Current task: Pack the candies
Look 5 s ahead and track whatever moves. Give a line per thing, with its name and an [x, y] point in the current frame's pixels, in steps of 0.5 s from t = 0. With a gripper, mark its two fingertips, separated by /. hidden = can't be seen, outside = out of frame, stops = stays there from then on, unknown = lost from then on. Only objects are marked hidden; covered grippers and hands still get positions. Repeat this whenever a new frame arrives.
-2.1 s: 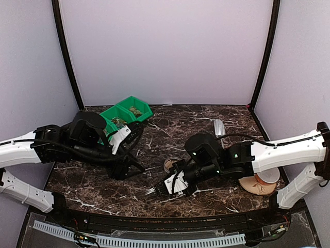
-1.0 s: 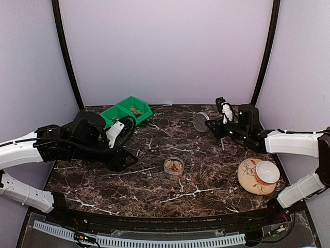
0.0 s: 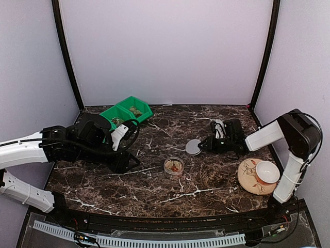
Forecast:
robot's left gripper: [130, 157]/[139, 163] [130, 156]/[143, 166] [132, 149]/[149, 160] [127, 147]/[146, 153] [135, 149]/[152, 155] [138, 150]/[154, 157] [138, 152]/[154, 159] stops
robot's right gripper: [199, 145]/[202, 147] [200, 142]/[210, 144] [197, 126]/[214, 125] [194, 134]/[210, 133] [189, 139]/[205, 137] [184, 144]/[201, 141] [183, 149]/[200, 145] [184, 151]/[201, 146] stops

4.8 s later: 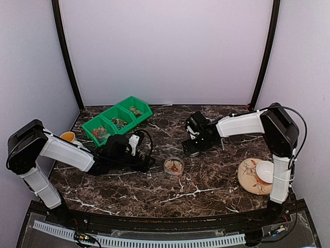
round silver lid: [192, 149] [193, 146] [195, 129] [195, 130] [195, 131] [196, 147] [191, 166] [186, 168] [184, 170] stops
clear jar of candies: [174, 167] [174, 167] [174, 167] [175, 168] [177, 168] [183, 175] stops
robot's left gripper: [139, 154]/[155, 160] [139, 154]/[155, 161] [142, 163]/[154, 173] [159, 165]/[165, 180] [171, 166]/[174, 180] [177, 174]/[179, 188] stops
robot's right gripper: [185, 152]/[199, 147] [186, 149]/[201, 143] [191, 133]/[206, 127] [195, 130]/[211, 125] [192, 134]/[207, 128] [194, 153]/[207, 142] [190, 174]/[201, 161] [185, 177]/[195, 163] [183, 180]/[193, 165] stops

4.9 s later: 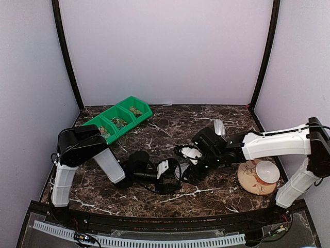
robot's left gripper: [179, 173]/[180, 188] [179, 172]/[181, 188] [180, 171]/[183, 187] [181, 172]/[183, 187] [180, 173]/[179, 187] [177, 170]/[179, 184] [177, 167]/[181, 181] [176, 167]/[181, 181] [177, 168]/[181, 182] stops
robot's right gripper: [182, 181]/[191, 166] [181, 180]/[192, 166] [181, 179]/[192, 166] [181, 179]/[192, 166] [181, 180]/[191, 167] [179, 178]/[190, 165] [182, 176]/[195, 166] [181, 178]/[197, 166] [184, 171]/[199, 157] [183, 153]/[190, 149] [176, 159]/[181, 156]

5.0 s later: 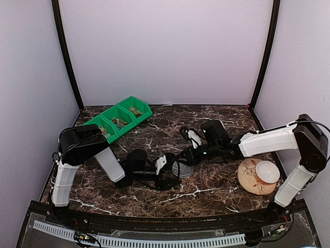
robot's right gripper: [176, 159]/[181, 157] [177, 160]/[182, 158] [178, 160]/[183, 157] [177, 159]/[182, 156] [178, 160]/[182, 158] [181, 162]/[184, 160] [187, 164]/[189, 163] [191, 169]/[193, 168] [192, 171]/[199, 167] [180, 153]/[190, 147] [177, 160]/[182, 156]

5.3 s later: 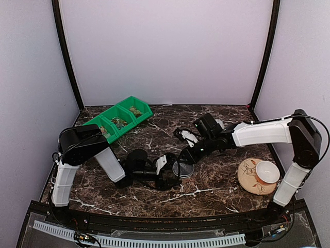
robot's right gripper: [178, 161]/[182, 158] [181, 162]/[183, 160] [188, 165]/[190, 163] [193, 171]/[196, 169] [185, 161]/[191, 157] [176, 160]/[180, 157] [181, 160]/[183, 159] [186, 160]/[186, 160] [193, 167]/[196, 165] [194, 164]/[201, 151] [189, 179]/[191, 160]

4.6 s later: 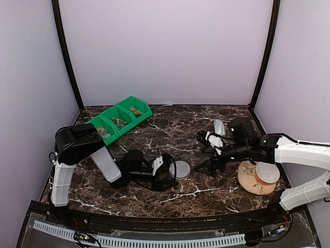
round silver lid: [179, 169] [180, 172] [181, 174] [181, 174] [181, 174] [182, 172] [183, 168] [183, 165] [182, 165] [182, 170] [181, 179]
clear jar of candies: [179, 174] [180, 176] [181, 178] [181, 178] [181, 178] [181, 176] [182, 173] [182, 170] [182, 170] [182, 174] [181, 183]
robot's left gripper: [174, 171]/[177, 184] [177, 173]/[177, 188] [177, 174]/[177, 188] [177, 174]/[177, 188] [177, 174]/[177, 188] [177, 173]/[178, 187] [176, 169]/[180, 182] [176, 166]/[182, 179] [175, 166]/[181, 178] [177, 171]/[180, 186] [177, 179]/[175, 194]
robot's right gripper: [195, 169]/[201, 153] [189, 181]/[189, 162] [185, 183]/[182, 163] [183, 184]/[179, 165] [181, 183]/[179, 165] [181, 182]/[180, 165] [180, 175]/[185, 160] [178, 169]/[189, 158] [179, 166]/[193, 152] [189, 168]/[195, 149] [187, 182]/[184, 161]

